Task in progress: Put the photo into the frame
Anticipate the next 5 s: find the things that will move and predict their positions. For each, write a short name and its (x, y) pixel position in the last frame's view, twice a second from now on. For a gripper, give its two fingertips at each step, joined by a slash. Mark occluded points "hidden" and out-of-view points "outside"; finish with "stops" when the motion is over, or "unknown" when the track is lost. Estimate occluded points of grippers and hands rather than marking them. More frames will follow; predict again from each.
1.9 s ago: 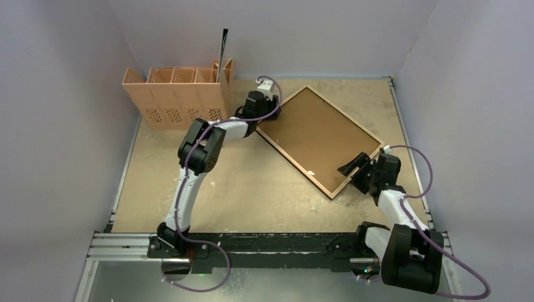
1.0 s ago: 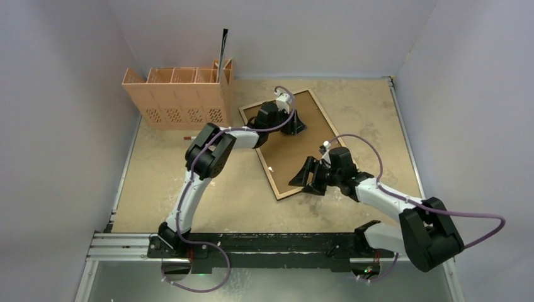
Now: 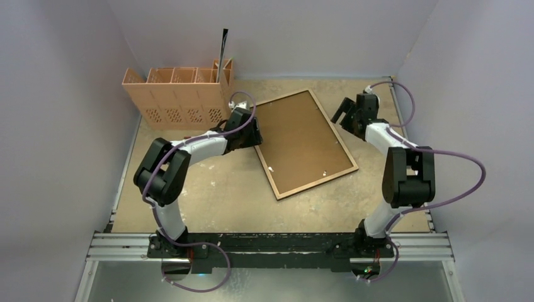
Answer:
wooden picture frame: (296, 141) (299, 146) (302, 150) stops
robot's left gripper: (250, 142)/(262, 140) (257, 151)/(265, 149) (260, 153)/(268, 151) (254, 161)/(261, 160) stops
robot's right gripper: (334, 119)/(350, 129) (331, 141)/(344, 150) (337, 151)/(351, 163) (303, 143)/(313, 149) (274, 165)/(278, 167) (265, 167)/(268, 168) (261, 169)/(266, 170) (263, 168)/(271, 170) (258, 171)/(265, 173) (259, 168)/(267, 170) (276, 142)/(283, 145)

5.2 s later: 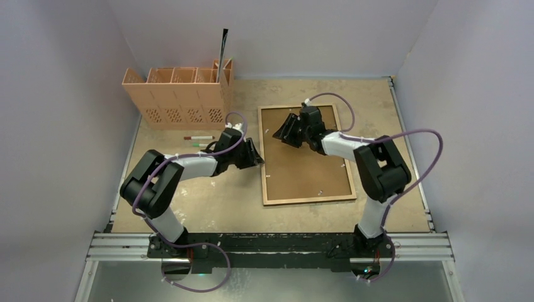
robot's right gripper: (274, 136)/(281, 140) (265, 127)/(271, 131) (261, 125)/(266, 129) (258, 126)/(263, 129) (259, 127)/(264, 130) (259, 127)/(265, 130) (257, 127)/(263, 130) (273, 114)/(281, 117) (324, 137)/(342, 147) (334, 159)/(353, 170) (333, 164)/(350, 175)

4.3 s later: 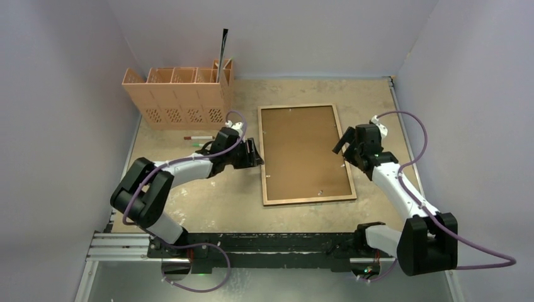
robot's left gripper: (253, 163)/(263, 162) (258, 165)/(268, 163) (256, 161)/(266, 159) (261, 158)/(271, 156) (266, 145)/(276, 143) (264, 126)/(275, 125) (272, 122)/(282, 122) (296, 140)/(304, 141) (277, 126)/(288, 126) (241, 157)/(251, 155) (241, 164)/(245, 163)
robot's right gripper: (337, 149)/(356, 161) (332, 164)/(350, 175) (340, 161)/(357, 173) (334, 164)/(351, 175) (329, 171)/(345, 180) (302, 180)/(316, 187) (277, 194)/(289, 201) (268, 186)/(281, 191) (274, 172)/(288, 173) (265, 160)/(271, 161) (256, 162)/(259, 163)

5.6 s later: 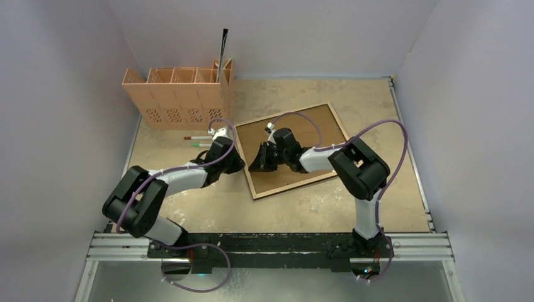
robot's left gripper: (243, 164)/(244, 163) (243, 164)/(245, 163) (243, 164)/(244, 163) (243, 163)/(244, 163) (241, 163)/(243, 162) (243, 166)/(244, 165) (243, 166)/(244, 165) (242, 165)/(244, 165) (240, 163)/(241, 162) (241, 143)/(253, 141) (255, 107)/(276, 111)
robot's right gripper: (249, 169)/(250, 169) (249, 167)/(251, 168) (248, 166)/(251, 167) (246, 165)/(249, 166) (248, 155)/(252, 156) (245, 158)/(249, 159) (244, 161)/(247, 162) (244, 162)/(248, 163) (245, 159)/(251, 160) (287, 152)/(295, 156) (300, 183)/(314, 189)

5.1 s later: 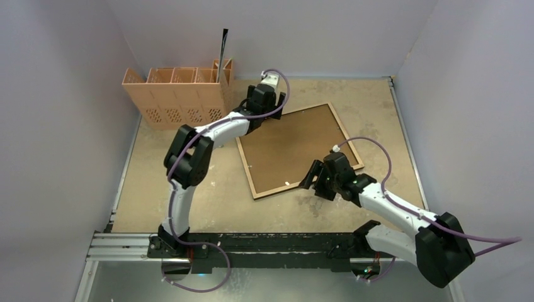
wooden picture frame: (295, 148) (299, 150) (304, 152) (309, 154) (312, 162) (312, 164) (312, 164) (312, 164) (312, 164) (312, 163) (308, 162)
robot's left gripper: (257, 104)/(277, 109) (261, 112)/(278, 117) (263, 124)/(275, 127) (264, 149)/(274, 152) (265, 175)/(276, 177) (249, 167)/(263, 168) (235, 170)/(249, 168) (233, 172)/(247, 170) (233, 174)/(246, 172) (236, 176)/(249, 173) (252, 179)/(263, 178)
robot's right gripper: (300, 185)/(315, 193) (298, 188)/(312, 195) (308, 175)/(320, 184) (333, 161)/(346, 171) (344, 142)/(359, 152) (301, 133)/(317, 139) (263, 159)/(276, 159) (264, 158)/(272, 158) (268, 158)/(280, 159) (269, 161)/(274, 162) (267, 162)/(268, 162)

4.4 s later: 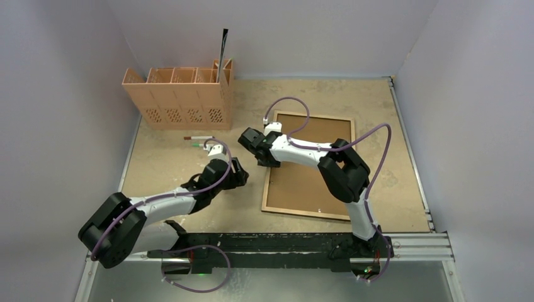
wooden picture frame: (312, 164) (308, 162) (304, 161) (301, 159) (297, 156) (293, 152) (288, 148) (283, 144) (280, 142) (277, 138) (274, 137)
robot's left gripper: (234, 176)/(247, 173) (249, 179)/(260, 178) (261, 183)/(267, 182) (263, 186)/(266, 185) (263, 164)/(267, 164) (253, 143)/(259, 144) (249, 129)/(256, 132) (249, 123)/(255, 127) (252, 125)/(257, 129) (251, 116)/(256, 122) (253, 124)/(257, 130)
robot's right gripper: (268, 162)/(276, 162) (268, 162)/(269, 162) (261, 155)/(262, 155) (261, 150)/(270, 151) (273, 117)/(290, 122) (276, 103)/(295, 110) (264, 94)/(283, 100) (265, 98)/(284, 104) (268, 102)/(287, 109) (263, 98)/(283, 105) (265, 108)/(284, 116)

